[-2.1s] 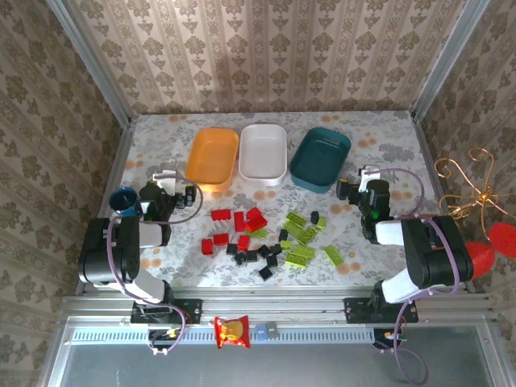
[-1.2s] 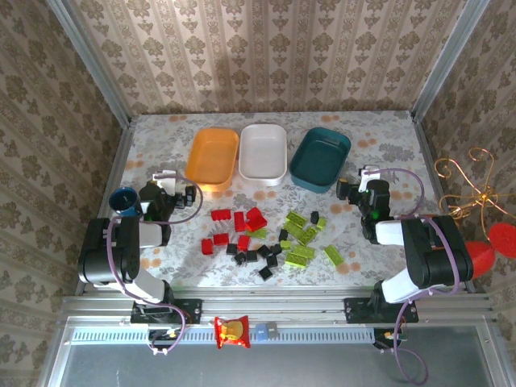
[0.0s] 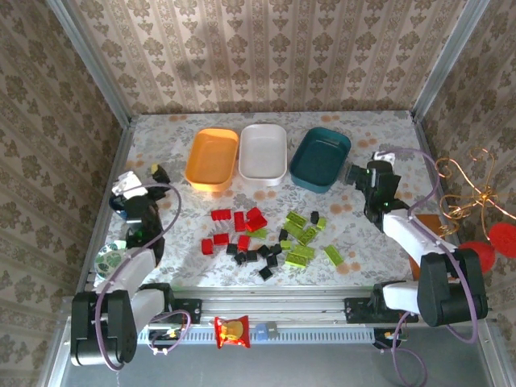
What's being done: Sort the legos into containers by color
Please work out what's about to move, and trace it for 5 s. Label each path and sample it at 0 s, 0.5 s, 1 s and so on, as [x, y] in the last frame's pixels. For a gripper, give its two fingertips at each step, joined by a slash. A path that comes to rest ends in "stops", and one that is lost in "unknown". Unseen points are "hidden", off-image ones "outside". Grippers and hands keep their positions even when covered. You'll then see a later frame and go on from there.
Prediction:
small black lego brick: [314, 217] [314, 217] [314, 217] [314, 217] [314, 217] hidden hidden hidden [306, 170] stops
robot's left gripper: [124, 179]/[152, 166] [124, 181]/[135, 163] [151, 163]/[162, 151] [201, 179]/[220, 178] [201, 187]/[221, 186] [204, 190]/[225, 190] [215, 197]/[237, 199] [209, 209]/[234, 210] [207, 209]/[233, 210] [210, 205]/[234, 206] [211, 205]/[235, 206]
robot's right gripper: [357, 168]/[386, 175] [351, 171]/[377, 185] [317, 188]/[342, 193] [309, 212]/[323, 213] [309, 212]/[322, 212] [311, 210]/[318, 210] [314, 168]/[321, 169] [311, 156]/[325, 158] [315, 170]/[334, 174] [321, 215]/[339, 221] [319, 220]/[328, 224]

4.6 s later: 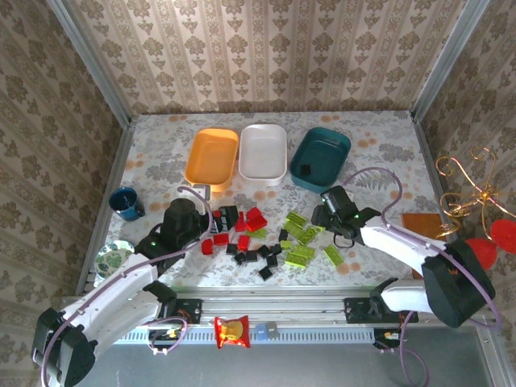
small green lego brick: [322, 223] hidden hidden hidden [256, 163] stops
robot's left gripper: [210, 205]/[235, 207] [210, 205]/[235, 206] [210, 204]/[235, 206] [207, 206]/[232, 208] [206, 207]/[231, 210] [207, 205]/[233, 207] [208, 204]/[233, 206] [205, 204]/[230, 205] [206, 204]/[231, 205] [204, 206]/[229, 207] [195, 215]/[221, 214]
robot's right gripper: [319, 216]/[336, 221] [320, 221]/[328, 224] [305, 187]/[311, 188] [261, 153]/[268, 154] [268, 157]/[285, 158] [316, 223]/[336, 225] [324, 249]/[346, 252] [323, 255]/[339, 255] [327, 247]/[336, 247] [274, 169]/[282, 168] [252, 147]/[269, 147]

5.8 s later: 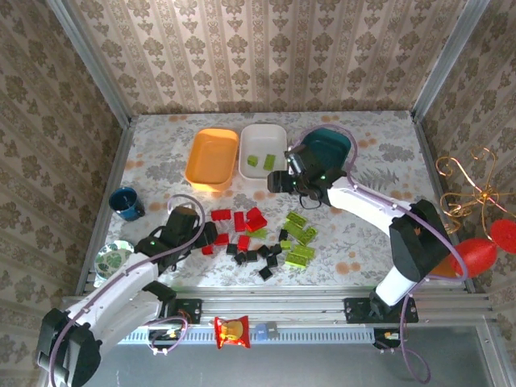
red lego brick: [207, 247] hidden hidden hidden hidden [217, 168] stops
robot's left gripper: [192, 234]/[211, 229] [196, 243]/[213, 239] [203, 243]/[211, 241] [201, 199]/[209, 196] [201, 152]/[209, 149] [198, 148]/[217, 141] [212, 189]/[238, 188] [206, 210]/[231, 208] stops
robot's right gripper: [272, 182]/[292, 182] [275, 181]/[294, 182] [276, 182]/[296, 182] [281, 188]/[301, 189] [293, 196]/[313, 197] [303, 203]/[324, 204] [299, 216]/[319, 217] [285, 216]/[304, 213] [296, 215]/[314, 213] [301, 216]/[311, 215] [276, 169]/[284, 168]

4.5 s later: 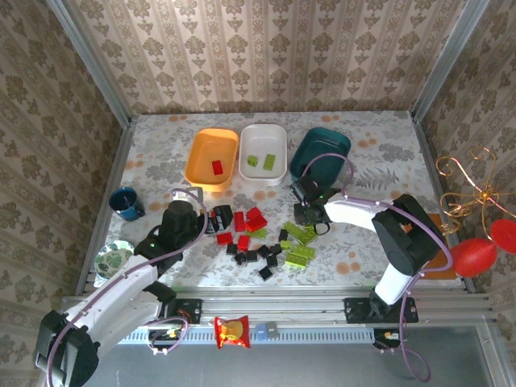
long red lego brick: [221, 214] [221, 214] [221, 214] hidden hidden hidden hidden hidden [213, 159] stops
robot's left gripper: [204, 210]/[228, 208] [203, 210]/[227, 207] [196, 220]/[221, 216] [202, 218]/[227, 215] [207, 211]/[230, 210] [211, 210]/[227, 209] [198, 172]/[215, 169] [197, 152]/[214, 147] [197, 146]/[223, 140] [191, 188]/[217, 184] [187, 201]/[213, 197]
robot's right gripper: [301, 216]/[311, 215] [277, 170]/[285, 169] [256, 147]/[274, 146] [267, 162]/[287, 161] [279, 176]/[299, 176] [280, 177]/[301, 177] [283, 180]/[304, 180] [287, 197]/[307, 197] [280, 234]/[298, 230] [276, 232]/[291, 230] [275, 233]/[288, 232]

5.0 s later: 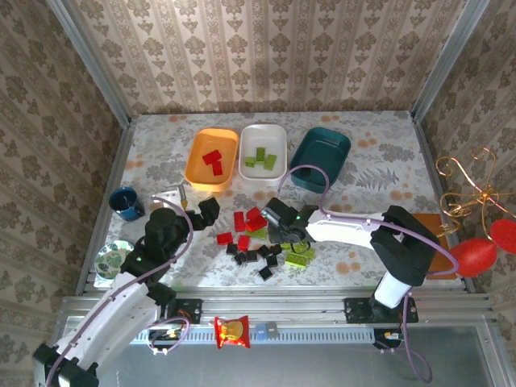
long green lego brick: hidden hidden [307, 236] [307, 236] [307, 236] [307, 236] [310, 236] [315, 236] [298, 200] [271, 166] [259, 162]
robot's left gripper: [187, 201]/[213, 197] [187, 202]/[213, 199] [191, 204]/[217, 202] [192, 205]/[218, 203] [193, 207]/[219, 204] [194, 207]/[219, 204] [195, 208]/[219, 204] [191, 207]/[216, 203] [192, 209]/[216, 205] [195, 214]/[218, 210] [197, 218]/[220, 214]
robot's right gripper: [276, 233]/[288, 232] [279, 233]/[286, 232] [306, 180]/[312, 181] [315, 159]/[328, 160] [303, 171]/[324, 173] [308, 224]/[328, 228] [302, 227]/[322, 235] [311, 231]/[321, 234] [303, 191]/[312, 192] [262, 149]/[270, 149] [259, 144]/[279, 144]

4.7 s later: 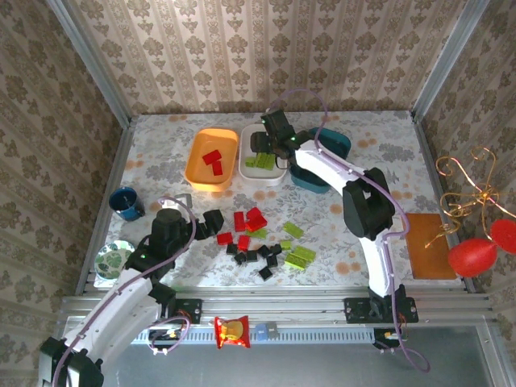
long green lego brick: [261, 159] [258, 165] [256, 169] stops
red lego brick: [224, 239] [224, 239] [224, 239] [224, 239] hidden hidden hidden hidden [200, 172] stops
robot's left gripper: [195, 217]/[219, 212] [198, 219]/[222, 215] [211, 218]/[233, 216] [215, 219]/[236, 220] [211, 237]/[232, 238] [214, 237]/[226, 237] [204, 201]/[216, 198] [196, 160]/[211, 156] [202, 161]/[224, 157] [228, 214]/[245, 214] [231, 220]/[244, 220]
robot's right gripper: [256, 142]/[273, 142] [269, 150]/[289, 150] [289, 194]/[308, 194] [297, 201]/[316, 201] [298, 203]/[317, 203] [300, 202]/[319, 202] [300, 201]/[320, 201] [303, 205]/[322, 205] stops

